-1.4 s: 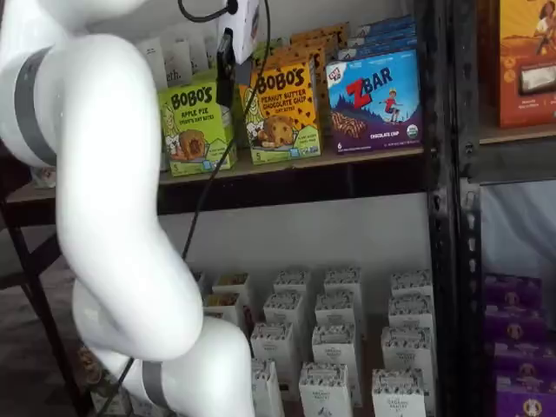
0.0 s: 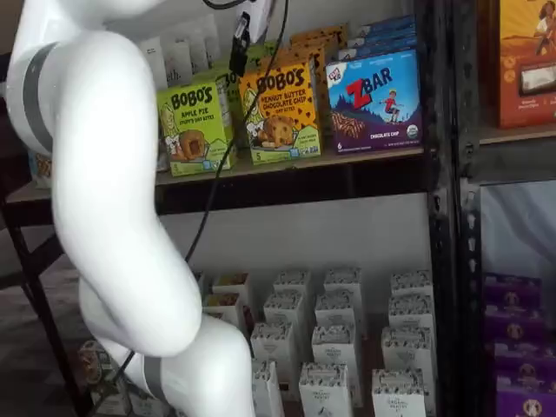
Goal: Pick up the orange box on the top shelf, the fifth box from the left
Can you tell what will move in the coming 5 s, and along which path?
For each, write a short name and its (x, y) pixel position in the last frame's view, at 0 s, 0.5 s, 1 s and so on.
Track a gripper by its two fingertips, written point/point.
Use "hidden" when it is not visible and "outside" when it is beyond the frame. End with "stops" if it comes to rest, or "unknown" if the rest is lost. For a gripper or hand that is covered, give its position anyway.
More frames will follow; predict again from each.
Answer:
gripper: (238, 71)/(256, 43) (252, 71)/(268, 41) (256, 69)/(272, 43) (262, 74)/(276, 48) (270, 82)/(282, 57) (274, 89)/(285, 66) (277, 98)/(288, 76) (277, 98)/(287, 79) (278, 97)/(286, 81) stops

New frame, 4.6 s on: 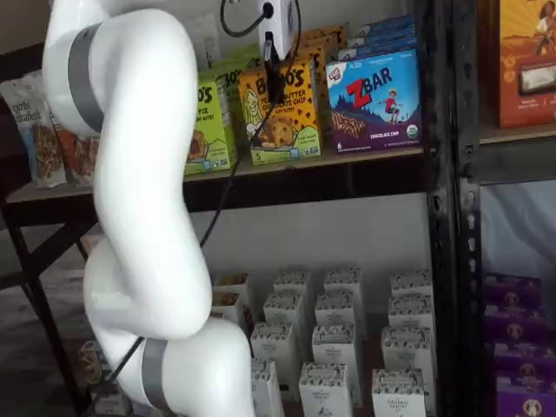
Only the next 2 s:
orange Bobo's peanut butter chocolate chip box: (281, 111) (280, 111) (277, 109) (268, 115) (261, 119)
gripper: (278, 98)/(286, 82) (280, 97)/(285, 86) (277, 95)/(282, 84) (266, 90)/(272, 81) (255, 103)/(262, 93)

